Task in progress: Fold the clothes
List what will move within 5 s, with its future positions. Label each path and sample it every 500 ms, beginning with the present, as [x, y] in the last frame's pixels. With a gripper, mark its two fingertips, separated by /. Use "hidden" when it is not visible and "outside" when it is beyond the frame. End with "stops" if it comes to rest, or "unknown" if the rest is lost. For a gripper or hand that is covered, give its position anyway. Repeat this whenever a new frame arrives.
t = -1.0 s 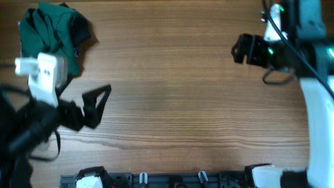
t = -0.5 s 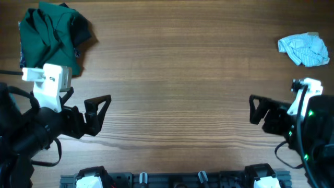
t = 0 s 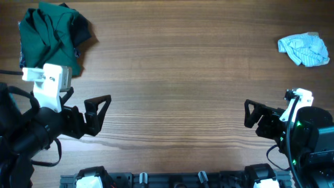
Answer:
robot's left gripper: [75, 87]/[109, 96] [75, 87]/[109, 96] [75, 87]/[109, 96] [75, 87]/[109, 96] [75, 87]/[109, 96] [75, 87]/[109, 96] [75, 88]/[109, 96] [86, 96]/[117, 107] [111, 103]/[135, 118] [119, 101]/[142, 119] [106, 98]/[132, 109]
robot's right gripper: [247, 101]/[276, 109] [247, 109]/[276, 117] [251, 89]/[281, 95] [243, 91]/[269, 92] [236, 95]/[261, 95] stops

